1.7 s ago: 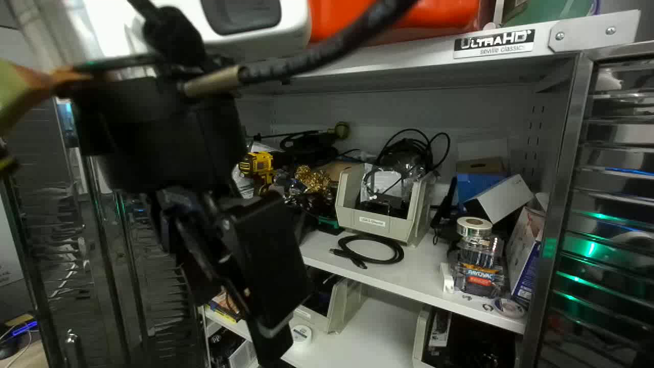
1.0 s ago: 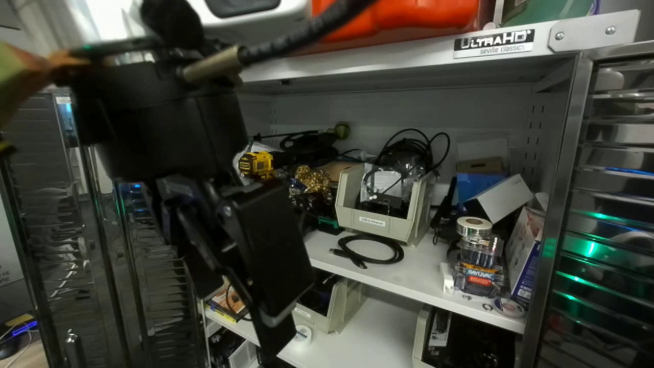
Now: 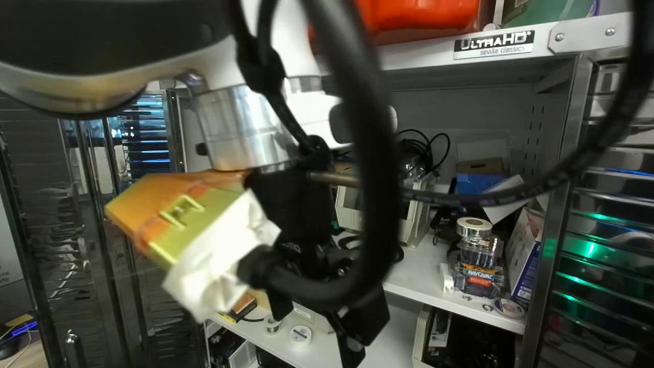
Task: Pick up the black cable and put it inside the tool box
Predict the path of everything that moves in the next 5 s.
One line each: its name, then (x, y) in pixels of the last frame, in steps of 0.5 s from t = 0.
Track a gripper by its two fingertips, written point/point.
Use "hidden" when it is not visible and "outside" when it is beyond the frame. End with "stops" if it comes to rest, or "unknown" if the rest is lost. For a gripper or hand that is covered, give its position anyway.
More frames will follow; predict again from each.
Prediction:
gripper: (354, 364)/(286, 319) (408, 366)/(346, 329) (416, 338)/(367, 306) (390, 302)/(361, 262) (386, 286)/(364, 244) (390, 287)/(365, 248) (389, 291)/(364, 252) (389, 291)/(364, 253) (389, 289)/(367, 251) (371, 283)/(352, 249) (372, 282)/(356, 250)

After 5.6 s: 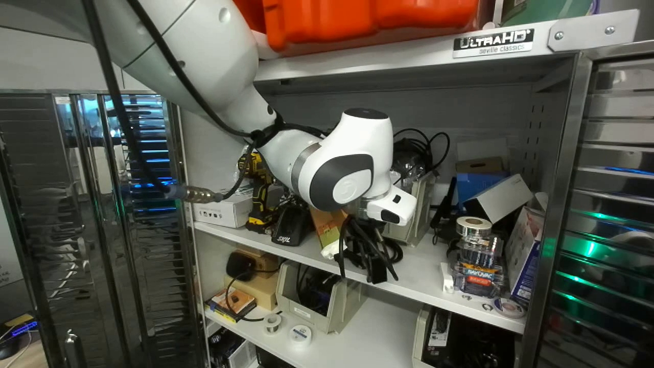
coiled black cable: (368, 250) (365, 253) (360, 256) (350, 257) (358, 251) (367, 245) (372, 233) (380, 215) (379, 186) (397, 163) (405, 162)
gripper: (372, 285)/(358, 255) (367, 286)/(355, 263) (364, 282)/(360, 273) (364, 282)/(362, 277) (374, 283)/(370, 277) (395, 274)/(392, 266) (380, 230)/(377, 224) (385, 207)/(382, 203) (376, 177)/(374, 173) (387, 159)/(384, 154) (406, 146)/(404, 142)

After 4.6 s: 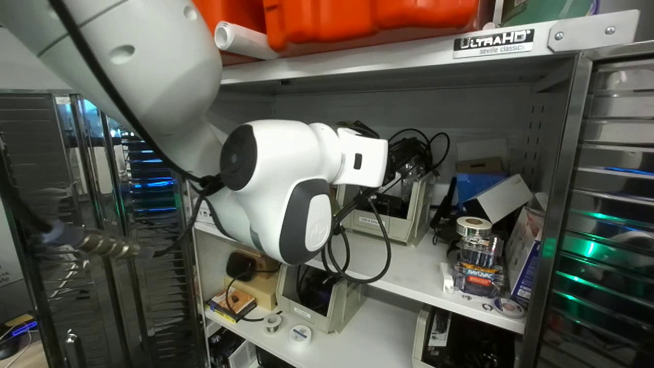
coiled black cable: (402, 159) (405, 163) (399, 175) (392, 185) (388, 188) (386, 189) stops
gripper: (393, 154)/(390, 150) (409, 151)/(406, 147) (403, 174)/(400, 168) (398, 179)/(385, 157) (402, 194)/(386, 166) (390, 193)/(374, 165) (370, 204)/(351, 177) (384, 197)/(362, 170) (404, 192)/(381, 165) (410, 201)/(388, 172) (386, 217)/(364, 188)

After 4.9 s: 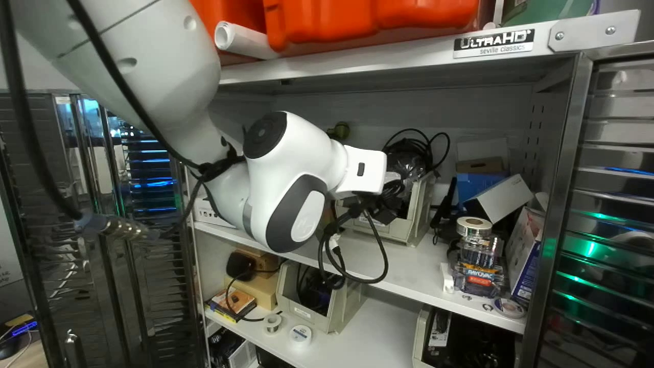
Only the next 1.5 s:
gripper: (391, 213)/(369, 184) (353, 236)/(333, 208) (302, 256)/(286, 227) (292, 289)/(274, 252)

